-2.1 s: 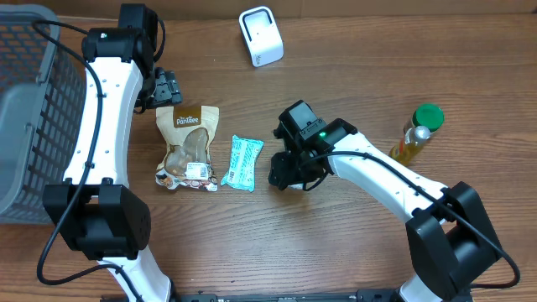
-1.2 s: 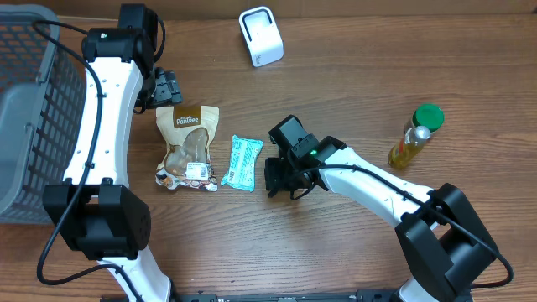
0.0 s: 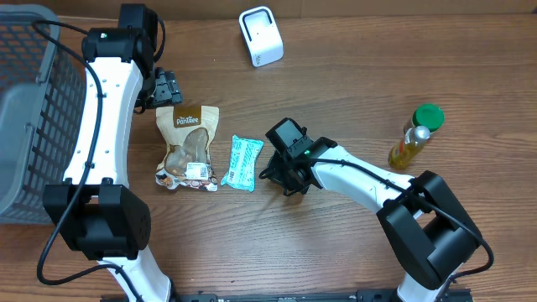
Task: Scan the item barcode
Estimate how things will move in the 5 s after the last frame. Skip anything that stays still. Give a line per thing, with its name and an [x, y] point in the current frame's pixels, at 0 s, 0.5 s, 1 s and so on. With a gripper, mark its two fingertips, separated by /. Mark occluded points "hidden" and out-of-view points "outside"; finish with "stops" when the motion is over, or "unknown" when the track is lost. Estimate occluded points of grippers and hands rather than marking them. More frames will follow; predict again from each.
robot's right gripper: [276, 177]/[279, 179] [290, 188]/[292, 190] [327, 170]/[329, 172] [321, 153]/[326, 156] [306, 151]/[316, 151] [304, 152]/[315, 150] [305, 153]/[315, 151] [305, 159]/[313, 158] [302, 157]/[314, 155] [299, 153]/[310, 151] [300, 151]/[309, 150]

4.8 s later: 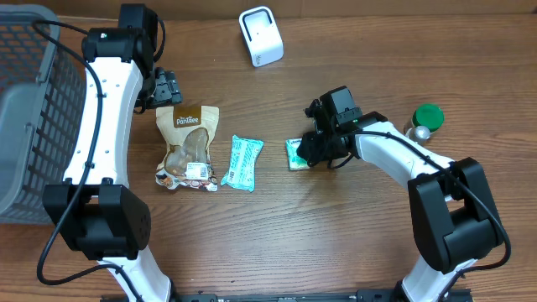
small teal tissue pack: [298, 154] [299, 154] [299, 151] [299, 147] [300, 152] [303, 161] [304, 165] [304, 165] [305, 164] [310, 162] [313, 139]
robot's right gripper: [301, 152]/[310, 151] [304, 155]/[308, 154] [307, 156]/[307, 156] [306, 145]/[306, 145] [310, 151]/[310, 151] [313, 164]/[313, 164] [314, 165]/[314, 165] [314, 164]/[314, 164] [314, 164]/[314, 164] [320, 161]/[320, 161] [332, 155]/[332, 155]

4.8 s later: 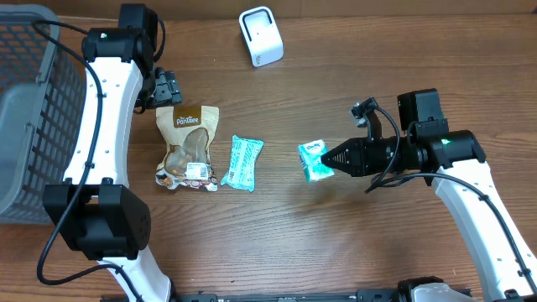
small teal tissue pack: [315, 160] [310, 106] [305, 53] [279, 24] [268, 22] [264, 19] [266, 19] [263, 19] hidden hidden [352, 148]
robot's right gripper: [325, 159]/[325, 159] [339, 133]/[339, 133] [329, 53]/[329, 53] [280, 19]/[280, 19] [266, 20]/[266, 20] [273, 26]/[273, 26] [275, 27]/[275, 27] [277, 18]/[277, 18] [322, 63]/[324, 63] [333, 130]/[341, 128] [317, 153]/[334, 151]

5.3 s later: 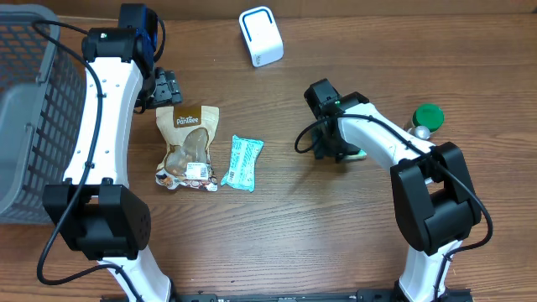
small teal tissue pack: [353, 148] [362, 145] hidden [369, 139] stops
robot's right gripper: [326, 152]/[346, 150] [310, 145]/[341, 141] [251, 141]/[282, 134] [239, 145]/[273, 141] [240, 143]/[267, 139] [244, 142]/[265, 140] [248, 147]/[265, 147] [250, 148]/[264, 149] [255, 148]/[260, 148] [260, 148]/[261, 148] [261, 148]/[261, 148]

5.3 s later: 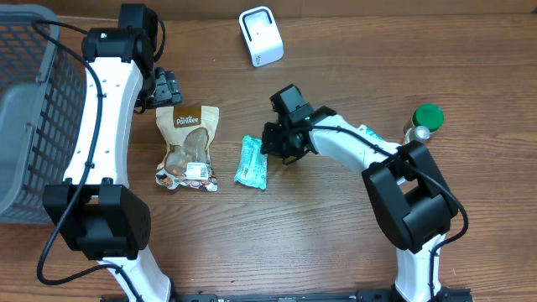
long mint-green packet: [253, 163] [285, 160] [292, 162] stops
robot's right gripper: [268, 150]/[268, 150] [304, 148]/[304, 148] [307, 150]/[314, 154] [309, 155]/[311, 155] [284, 167]/[285, 167] [288, 160]/[288, 160] [287, 152]/[287, 152] [289, 157]/[289, 157] [286, 161]/[286, 161] [285, 168]/[285, 168] [284, 161]/[284, 161]

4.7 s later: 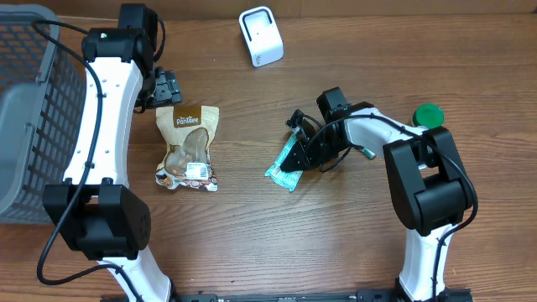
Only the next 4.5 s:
robot's right gripper: [285, 169]/[285, 169] [284, 162]/[284, 162] [282, 169]/[282, 169] [283, 158]/[283, 158] [276, 166]/[276, 166] [279, 162]/[279, 162] [311, 153]/[312, 153] [305, 183]/[308, 182] [280, 185]/[287, 183] [283, 189]/[290, 187]

